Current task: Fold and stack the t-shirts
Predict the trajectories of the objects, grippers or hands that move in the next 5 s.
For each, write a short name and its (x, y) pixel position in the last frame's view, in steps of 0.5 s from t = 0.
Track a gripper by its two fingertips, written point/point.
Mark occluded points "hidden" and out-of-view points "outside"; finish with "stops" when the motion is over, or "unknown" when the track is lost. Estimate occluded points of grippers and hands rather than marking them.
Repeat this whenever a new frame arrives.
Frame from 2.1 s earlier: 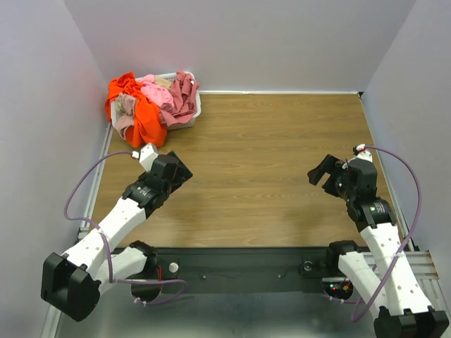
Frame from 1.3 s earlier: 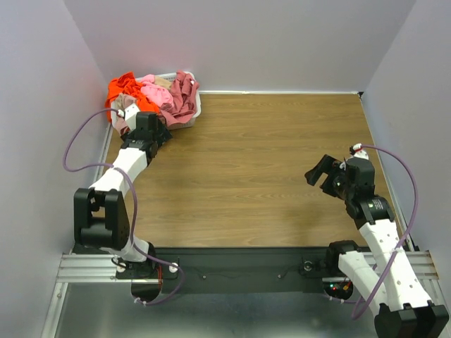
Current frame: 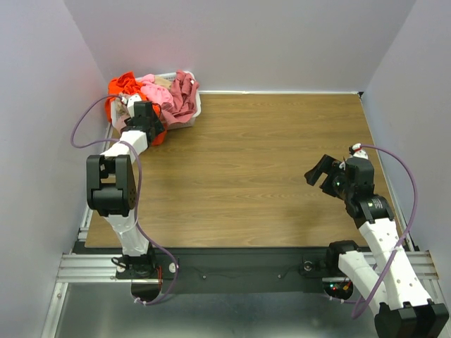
orange t-shirt: (137, 110) (137, 108) (133, 106) (136, 92) (159, 71) (263, 114) (280, 164) (269, 197) (269, 197) (268, 197) (262, 193)
left gripper: (154, 122)/(163, 130) (154, 127)/(159, 131) (144, 115)/(149, 118) (142, 68)/(145, 72) (175, 20)/(177, 24) (245, 32)/(248, 36) (228, 97)/(236, 110) (197, 154)/(213, 178) (208, 173)/(221, 193) (211, 196)/(215, 202) (204, 202)/(207, 206)
right gripper: (308, 180)/(323, 189) (308, 180)/(323, 189) (308, 180)/(323, 189) (308, 180)/(323, 189) (308, 180)/(323, 189) (316, 180)/(330, 190) (315, 184)/(329, 193) (306, 188)/(320, 197) (304, 193)/(319, 201) (297, 195)/(312, 203) (291, 180)/(304, 187)

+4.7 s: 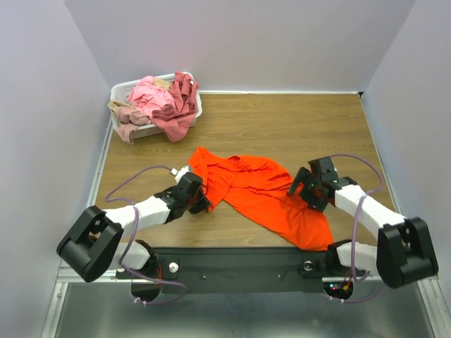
orange t-shirt: (265, 196) (261, 191) (258, 187) (258, 187) (258, 187) (270, 177) (244, 162) (229, 177) (241, 203) (248, 197) (252, 194)
left gripper: (206, 201)/(209, 205) (203, 202)/(205, 207) (201, 204)/(203, 208) (201, 204)/(203, 208) (200, 203)/(202, 207) (193, 175)/(194, 179) (145, 137)/(146, 141) (103, 133)/(106, 137) (129, 115)/(132, 120) (193, 99)/(199, 117) (228, 98)/(237, 125)
right gripper: (290, 193)/(304, 200) (292, 172)/(304, 179) (293, 159)/(304, 166) (295, 161)/(304, 167) (297, 163)/(301, 166) (313, 133)/(316, 140) (355, 100)/(357, 109) (395, 108)/(397, 115) (393, 117)/(395, 123) (343, 123)/(351, 131) (312, 131)/(324, 140)

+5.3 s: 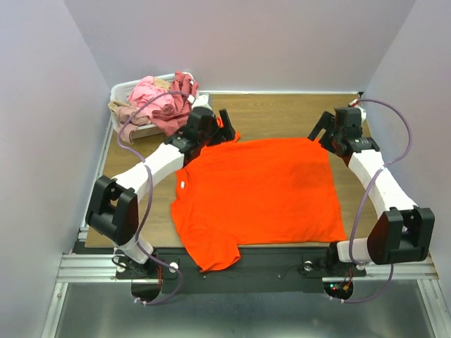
orange t-shirt: (252, 194) (252, 193) (253, 188) (258, 173) stops
left gripper: (223, 110)/(233, 138) (227, 120)/(234, 145) (232, 116)/(236, 138) (238, 104)/(241, 127) (235, 119)/(241, 145) (218, 182)/(232, 211) (216, 216)/(224, 241) (219, 230)/(219, 242) (218, 236)/(218, 241) (218, 236)/(218, 240) (220, 231)/(220, 235)
right gripper: (310, 138)/(323, 146) (302, 145)/(315, 151) (298, 145)/(311, 150) (302, 132)/(315, 137) (310, 133)/(323, 139) (320, 166)/(333, 175) (318, 177)/(331, 185) (316, 184)/(330, 194) (316, 194)/(329, 205) (317, 205)/(327, 215) (318, 208)/(325, 216)

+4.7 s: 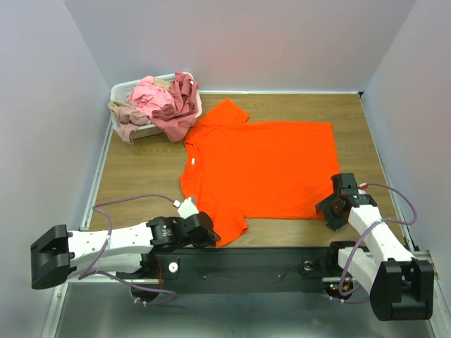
orange t-shirt: (258, 172) (258, 170) (258, 168) (259, 163) (260, 157) (260, 153) stops
left gripper: (218, 236)/(218, 240) (221, 227)/(220, 232) (223, 213)/(222, 217) (222, 188)/(221, 192) (222, 163)/(220, 168) (222, 149)/(220, 153) (222, 142)/(220, 146) (229, 119)/(227, 142) (226, 111)/(227, 140) (221, 141)/(225, 168) (211, 134)/(218, 160)
right gripper: (317, 208)/(326, 217) (319, 208)/(324, 215) (320, 202)/(323, 207) (320, 189)/(322, 194) (318, 176)/(321, 181) (317, 165)/(321, 170) (314, 156)/(318, 160) (311, 155)/(320, 158) (314, 147)/(326, 148) (302, 161)/(316, 163) (302, 163)/(316, 166)

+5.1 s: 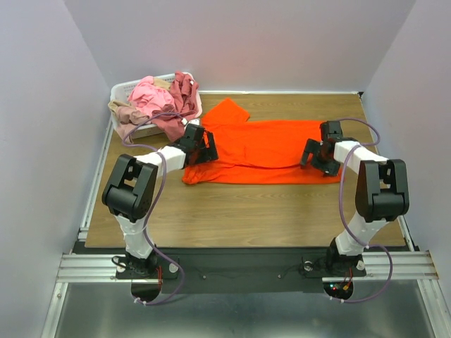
orange t-shirt: (259, 150) (262, 151) (263, 151) (263, 157) (261, 179) (260, 184) stops
left gripper: (209, 132)/(216, 158) (212, 129)/(219, 156) (228, 130)/(234, 159) (234, 148)/(238, 175) (230, 167)/(237, 193) (230, 133)/(237, 152) (232, 110)/(237, 126) (228, 125)/(233, 130) (225, 131)/(229, 131) (223, 134)/(226, 134) (221, 132)/(225, 132)
right gripper: (302, 164)/(316, 167) (305, 164)/(318, 167) (307, 161)/(320, 164) (304, 170)/(317, 174) (308, 184)/(321, 191) (309, 163)/(323, 169) (310, 146)/(323, 152) (308, 147)/(321, 151) (310, 143)/(322, 147) (311, 135)/(323, 139) (319, 140)/(328, 144)

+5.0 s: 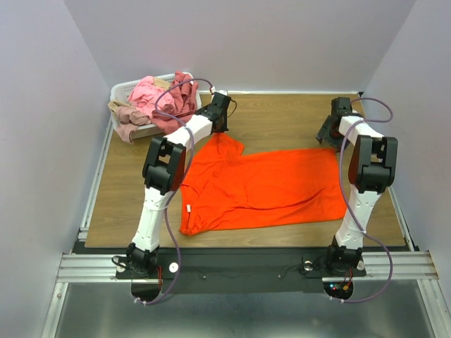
orange t-shirt: (259, 187) (259, 187) (261, 189) (264, 193) (266, 198) (265, 201) (264, 202) (264, 202) (264, 202) (269, 173) (260, 176)
left gripper: (221, 132)/(225, 132) (221, 135)/(225, 135) (218, 149)/(222, 148) (216, 167)/(217, 170) (214, 185)/(210, 192) (206, 196)/(202, 202) (204, 209)/(201, 214) (192, 189)/(214, 211) (216, 172)/(226, 199) (242, 118)/(248, 142) (252, 101)/(259, 125)
right gripper: (319, 140)/(328, 144) (324, 143)/(328, 146) (327, 146)/(331, 150) (330, 152)/(334, 157) (334, 156)/(338, 161) (338, 160)/(343, 165) (336, 170)/(341, 176) (332, 163)/(343, 173) (311, 172)/(326, 176) (309, 174)/(323, 180) (276, 205)/(293, 214)

